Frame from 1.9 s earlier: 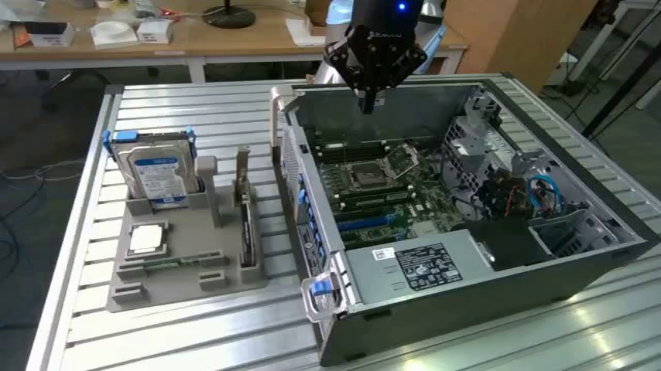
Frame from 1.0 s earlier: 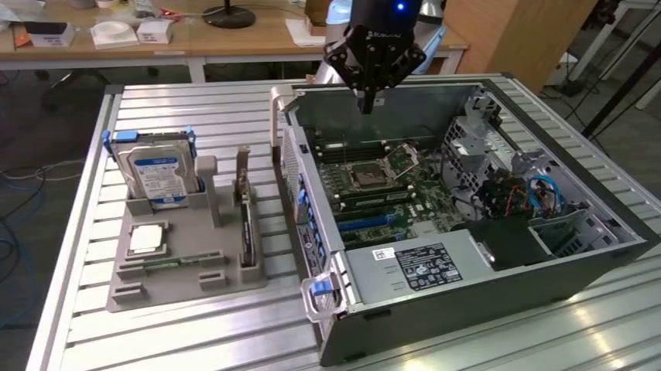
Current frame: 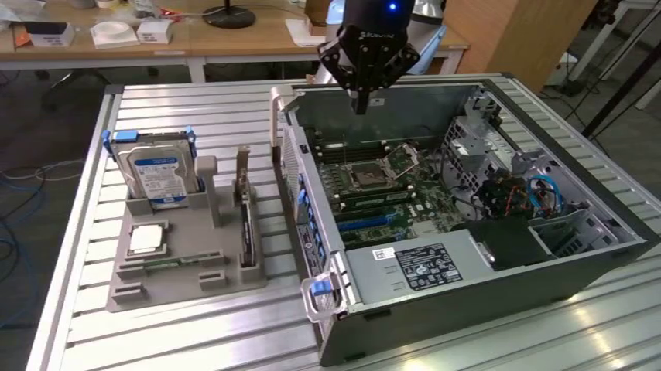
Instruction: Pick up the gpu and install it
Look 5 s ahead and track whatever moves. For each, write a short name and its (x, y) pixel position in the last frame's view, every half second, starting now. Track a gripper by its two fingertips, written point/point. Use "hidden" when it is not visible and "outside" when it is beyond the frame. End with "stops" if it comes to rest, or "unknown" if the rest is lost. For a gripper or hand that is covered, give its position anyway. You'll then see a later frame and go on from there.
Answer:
gripper: (358, 110)/(357, 110) (354, 111)/(354, 111) (350, 111)/(350, 111) (346, 112)/(345, 112) (340, 112)/(339, 112) (332, 113)/(332, 113) (326, 113)/(326, 113) (320, 114)/(320, 114) (314, 115)/(313, 115) (307, 115)/(307, 115) (300, 116)/(299, 116)

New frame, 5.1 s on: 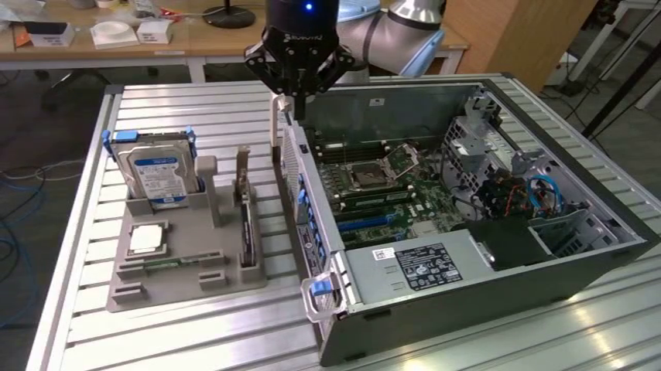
gripper: (298, 116)/(298, 116) (291, 117)/(290, 117) (284, 117)/(283, 118) (276, 118)/(276, 118) (268, 119)/(268, 119) (260, 120)/(260, 120) (252, 120)/(252, 120) (244, 121)/(244, 121) (237, 122)/(237, 122) stops

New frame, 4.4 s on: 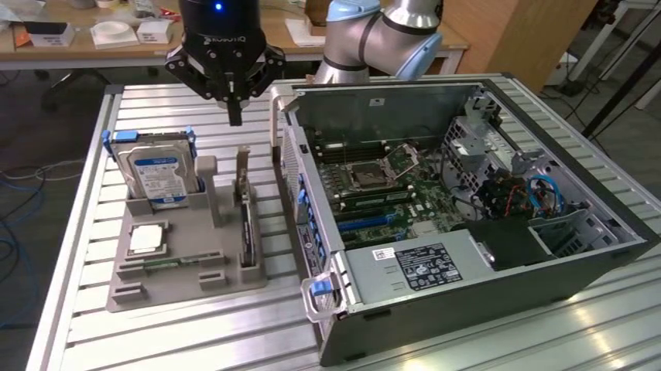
gripper: (235, 122)/(235, 122) (235, 122)/(235, 122) (236, 122)/(235, 122) (244, 122)/(227, 122) (250, 120)/(220, 122) stops

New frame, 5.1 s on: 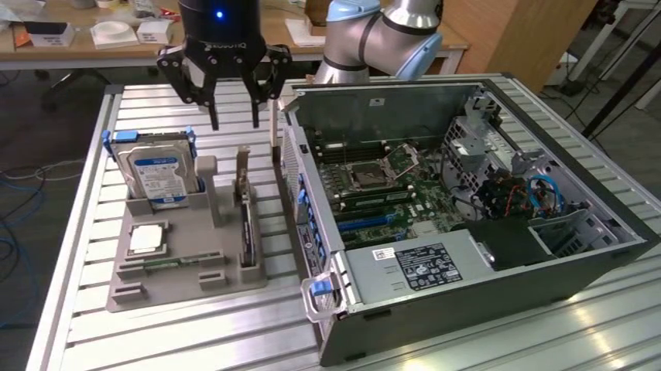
gripper: (253, 124)/(217, 126) (254, 128)/(218, 129) (255, 131)/(218, 133) (255, 135)/(219, 137) (255, 140)/(220, 142) (256, 145)/(220, 147) (256, 150)/(221, 152) (257, 155)/(222, 158) (257, 160)/(223, 163) (258, 166)/(224, 168) (258, 171)/(224, 174)

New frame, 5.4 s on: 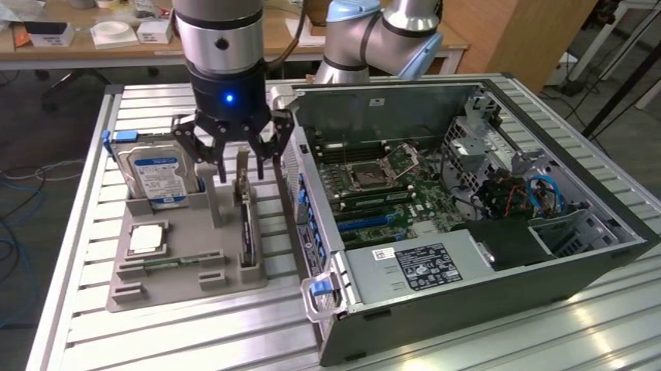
gripper: (259, 175)/(225, 178) (259, 180)/(226, 183) (259, 184)/(226, 187) (260, 188)/(227, 191) (260, 192)/(227, 195) (260, 196)/(228, 199) (261, 200)/(229, 203) (261, 203)/(229, 206) (262, 208)/(230, 211) (262, 215)/(231, 218) (262, 219)/(232, 222)

